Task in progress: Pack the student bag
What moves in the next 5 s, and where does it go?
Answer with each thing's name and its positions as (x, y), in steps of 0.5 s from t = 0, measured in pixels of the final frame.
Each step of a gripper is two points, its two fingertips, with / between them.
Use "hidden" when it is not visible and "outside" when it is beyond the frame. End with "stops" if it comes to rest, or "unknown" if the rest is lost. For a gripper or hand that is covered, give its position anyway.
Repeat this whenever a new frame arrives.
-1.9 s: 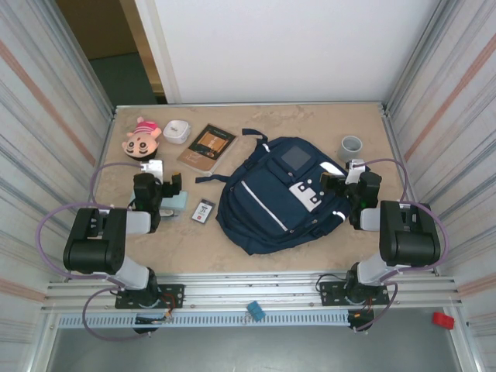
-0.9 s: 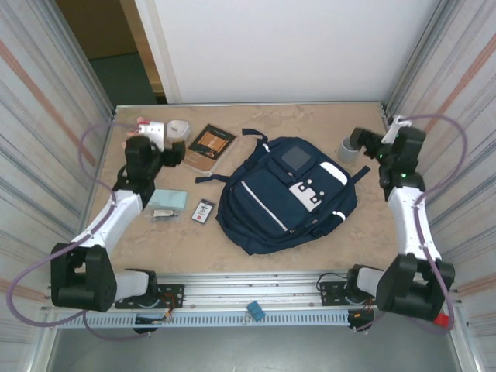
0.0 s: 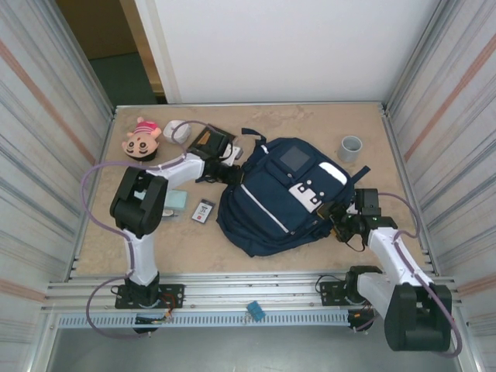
navy blue backpack: (282, 196) (278, 192) (274, 188) (274, 188) (274, 188) (272, 185) (262, 179) (258, 177) (255, 178) (255, 175) (257, 173)
black and orange book: (208, 150) (205, 149) (201, 149) (201, 149) (201, 149) (200, 147) (198, 145) stops
robot's left gripper: (236, 179)/(239, 179) (232, 197)/(234, 197) (221, 188)/(238, 192) (268, 194)/(276, 214) (283, 198)/(285, 219) (283, 204)/(283, 205) (259, 168)/(259, 170) (253, 165)/(253, 166) (251, 165)/(251, 166) (249, 156)/(249, 157) (255, 152)/(255, 153)
robot's right gripper: (321, 213)/(330, 227) (313, 183)/(323, 194) (316, 163)/(329, 178) (326, 193)/(338, 208) (322, 197)/(333, 212) (321, 194)/(333, 208) (323, 188)/(335, 190) (312, 187)/(323, 186) (310, 184)/(311, 183) (305, 186)/(305, 185) (289, 190)/(290, 190)

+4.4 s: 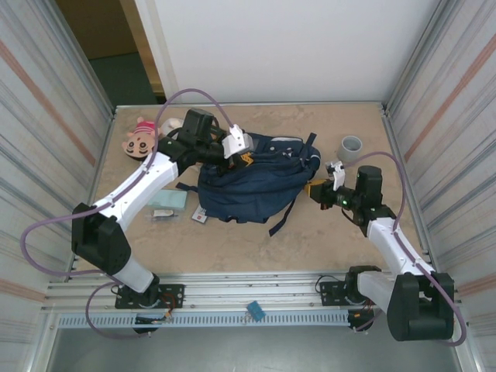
navy blue backpack: (254, 175) (257, 173) (262, 169) (265, 167) (264, 171) stops
robot's left gripper: (250, 159)/(250, 160) (253, 151)/(253, 152) (261, 150)/(262, 151) (269, 154)/(270, 155) (269, 159)/(269, 160) (265, 155)/(270, 163) (253, 181)/(265, 187) (258, 197)/(271, 200) (263, 197)/(269, 198) (271, 199)/(272, 199) (272, 204)/(272, 204)
robot's right gripper: (307, 185)/(308, 185) (294, 189)/(294, 189) (281, 189)/(281, 189) (277, 190)/(283, 193) (293, 179)/(301, 191) (289, 173)/(290, 174) (287, 173)/(288, 173) (284, 170)/(284, 171) (282, 171)/(283, 171) (286, 172)/(286, 172) (286, 172)/(291, 176)

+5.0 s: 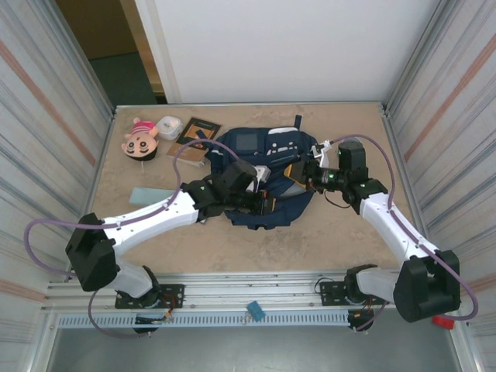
navy blue backpack: (263, 174) (271, 175) (279, 176) (279, 177) (284, 177) (283, 178) (290, 180) (288, 184) (286, 190) (285, 194) (285, 189)
robot's left gripper: (271, 204)/(272, 204) (275, 202)/(275, 202) (251, 206)/(252, 206) (258, 205)/(259, 205) (252, 204)/(252, 204) (260, 199)/(260, 199) (251, 197)/(252, 197) (251, 200)/(251, 200) (246, 194)/(246, 194) (232, 179)/(232, 179) (221, 174)/(234, 174)
robot's right gripper: (286, 172)/(291, 176) (284, 180)/(285, 182) (301, 166)/(303, 170) (281, 182)/(285, 188) (302, 166)/(304, 170) (284, 184)/(291, 194) (307, 166)/(308, 167) (297, 182)/(302, 191) (305, 165)/(305, 166) (306, 160)/(306, 161) (290, 173)/(290, 173)

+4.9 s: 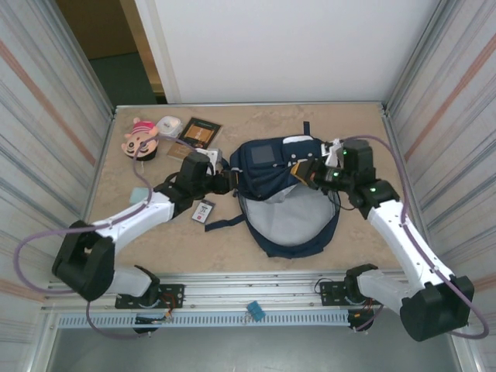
navy blue backpack: (286, 193) (282, 174) (280, 167) (279, 168) (279, 170) stops
black and orange book: (194, 143) (194, 143) (194, 143) (194, 143) (194, 143) (194, 143) (194, 143) (194, 143) (194, 152) (194, 172) (195, 173)
robot's left gripper: (220, 175)/(234, 176) (222, 184)/(236, 184) (246, 181)/(259, 181) (245, 189)/(254, 189) (242, 193)/(252, 192) (226, 184)/(240, 182) (180, 154)/(192, 152) (188, 148)/(198, 147) (188, 168)/(198, 168) (191, 185)/(204, 185) (166, 176)/(178, 173)
robot's right gripper: (294, 170)/(294, 171) (283, 171)/(285, 172) (282, 186)/(292, 197) (286, 176)/(299, 186) (284, 193)/(295, 199) (280, 182)/(292, 187) (253, 186)/(266, 189) (253, 187)/(267, 189) (248, 185)/(262, 187) (234, 184)/(248, 185) (208, 178)/(223, 179)

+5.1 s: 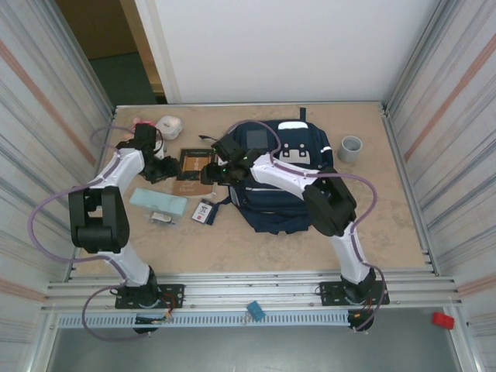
black and orange book: (195, 173) (195, 173) (192, 173) (194, 172) (196, 171) (199, 166) (212, 140) (234, 124) (262, 125) (270, 128) (268, 143)
robot's left gripper: (164, 177)/(176, 174) (168, 187)/(179, 182) (171, 184)/(181, 179) (175, 179)/(183, 174) (184, 187)/(192, 181) (185, 184)/(187, 182) (184, 155)/(186, 154) (219, 151)/(221, 152) (241, 154)/(241, 156) (242, 151)/(243, 154) (236, 155)/(244, 172)
robot's right gripper: (206, 179)/(221, 179) (207, 184)/(216, 185) (211, 184)/(215, 184) (212, 183)/(216, 184) (215, 183)/(216, 183) (214, 183)/(216, 183) (219, 150)/(237, 154) (255, 139)/(272, 143) (268, 144)/(276, 140) (278, 155)/(280, 149) (282, 165)/(284, 163)

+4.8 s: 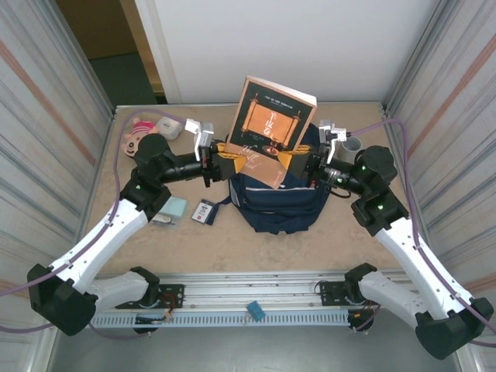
navy blue backpack: (278, 174) (278, 174) (278, 174) (278, 174) (278, 174) (278, 174) (278, 174) (278, 174) (278, 174) (278, 174) (271, 182)
black and orange book: (270, 131) (265, 161) (261, 191) (262, 195) (265, 181) (268, 167) (292, 162) (316, 157) (322, 163) (318, 165) (311, 167)
robot's left gripper: (243, 151)/(245, 158) (220, 169)/(229, 195) (237, 195)/(238, 218) (230, 191)/(231, 195) (236, 179)/(236, 183) (238, 173)/(238, 177) (235, 161)/(241, 178) (255, 179)/(261, 202) (256, 181)/(257, 204) (260, 189)/(259, 202) (252, 204)/(252, 205)
robot's right gripper: (281, 152)/(282, 151) (291, 192)/(293, 189) (285, 209)/(285, 205) (289, 197)/(297, 173) (291, 190)/(295, 169) (286, 182)/(288, 170) (300, 169)/(301, 166) (325, 163)/(328, 164) (329, 170)/(332, 171) (326, 172)/(329, 173) (320, 173)/(323, 174)

